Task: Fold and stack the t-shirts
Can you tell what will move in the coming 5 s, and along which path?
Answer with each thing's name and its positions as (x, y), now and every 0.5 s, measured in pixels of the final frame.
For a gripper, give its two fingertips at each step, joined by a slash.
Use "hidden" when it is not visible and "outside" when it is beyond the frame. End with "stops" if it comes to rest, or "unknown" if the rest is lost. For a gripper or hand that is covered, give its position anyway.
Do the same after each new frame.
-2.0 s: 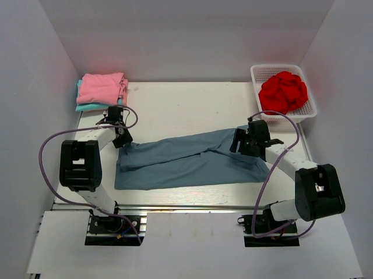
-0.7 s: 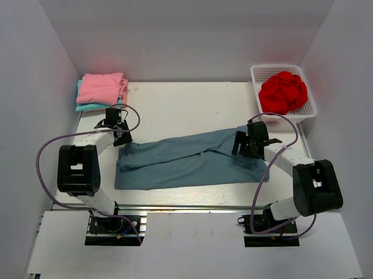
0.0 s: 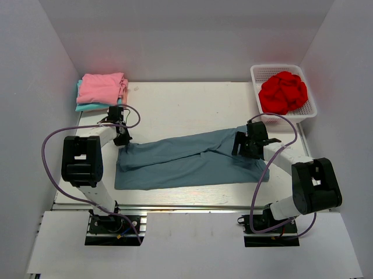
blue-grey t-shirt: (194, 161) (191, 159) (190, 160) (190, 160) (189, 162) (184, 150) (182, 145) (181, 145) (180, 146) (183, 148) (185, 148)
robot's left gripper: (126, 143)/(126, 143) (114, 141)/(114, 141) (103, 139)/(119, 131) (118, 145)/(134, 136) (120, 167)/(134, 156) (122, 166)/(135, 155) (132, 168)/(146, 159) (125, 153)/(142, 144) (141, 163)/(157, 158) (174, 183)/(188, 182) (184, 167)/(200, 170)
robot's right gripper: (233, 152)/(248, 155) (236, 153)/(250, 156) (233, 148)/(248, 151) (226, 131)/(242, 133) (219, 142)/(233, 146) (212, 123)/(227, 128) (205, 107)/(219, 110) (214, 102)/(229, 105) (217, 136)/(232, 140) (204, 103)/(218, 106) (209, 107)/(223, 109)

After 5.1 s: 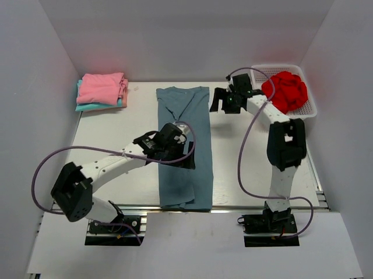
blue-grey t-shirt: (185, 148) (185, 148) (184, 144) (184, 140) (184, 137) (184, 137) (184, 138) (185, 136) (184, 125) (182, 120) (182, 117)
robot's left gripper: (177, 164)/(194, 167) (140, 180)/(159, 175) (140, 182)/(158, 177) (157, 187)/(175, 188) (164, 193)/(177, 195) (172, 198)/(173, 198) (173, 194)/(173, 194) (172, 187)/(172, 187) (165, 158)/(165, 158) (159, 130)/(159, 130) (160, 119)/(160, 119)
robot's right gripper: (210, 111)/(224, 113) (194, 156)/(209, 153) (188, 138)/(204, 138) (194, 141)/(211, 141) (208, 174)/(224, 172) (210, 183)/(221, 183) (218, 185)/(218, 185) (218, 175)/(218, 175) (213, 145)/(213, 145) (208, 119)/(208, 119) (204, 110)/(204, 110)

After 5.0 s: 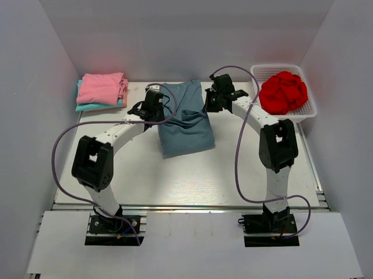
blue-grey t-shirt: (182, 117) (182, 117) (182, 117) (182, 117) (182, 117) (183, 127) (184, 138) (185, 144) (186, 145) (187, 146) (186, 142)
robot's left gripper: (160, 119)/(160, 119) (146, 115)/(162, 112) (151, 133)/(168, 131) (160, 154)/(171, 154) (162, 154)/(169, 154) (166, 154)/(166, 154) (169, 160)/(169, 160) (168, 163)/(168, 163) (169, 153)/(169, 153) (160, 142)/(160, 142) (144, 135)/(158, 128)
robot's right gripper: (204, 110)/(204, 110) (195, 103)/(207, 104) (197, 125)/(210, 125) (205, 143)/(218, 144) (206, 142)/(213, 143) (211, 146)/(211, 146) (218, 154)/(218, 154) (222, 149)/(222, 149) (218, 135)/(218, 135) (211, 122)/(211, 122) (200, 109)/(203, 109)

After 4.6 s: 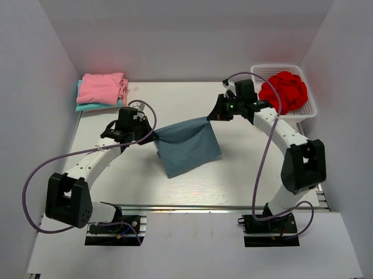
blue-grey t-shirt: (188, 146) (186, 141) (185, 141) (185, 141) (185, 140) (184, 140) (184, 140) (184, 140) (185, 140) (179, 133) (148, 103)
robot's left gripper: (158, 138)/(158, 138) (139, 133)/(154, 125) (149, 137)/(161, 132) (160, 123)/(172, 120) (163, 135)/(175, 131) (160, 123)/(173, 122) (149, 124)/(164, 124) (154, 139)/(167, 140) (165, 137)/(168, 137) (162, 128)/(162, 128) (139, 87)/(140, 87)
robot's right gripper: (208, 118)/(208, 118) (193, 103)/(204, 104) (197, 117)/(209, 116) (191, 119)/(201, 118) (187, 123)/(197, 124) (193, 129)/(204, 130) (202, 123)/(215, 122) (214, 135)/(229, 134) (218, 138)/(234, 136) (222, 137)/(239, 136) (224, 134)/(241, 134)

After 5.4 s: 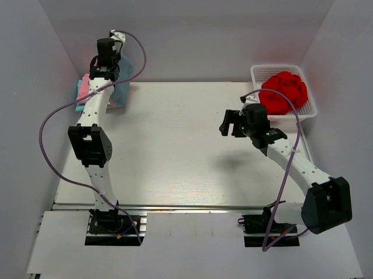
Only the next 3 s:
blue-grey t-shirt: (115, 81) (106, 84) (101, 86) (99, 89) stops
robot's left gripper: (103, 63)/(104, 63) (82, 74)/(83, 74) (72, 74)/(83, 74) (72, 79)/(90, 78) (106, 86)/(124, 83) (141, 142)/(158, 142) unknown
robot's right gripper: (220, 128)/(238, 128) (214, 125)/(231, 126) (212, 126)/(228, 126) (211, 125)/(227, 126) (215, 131)/(230, 131) (225, 153)/(241, 152) unknown

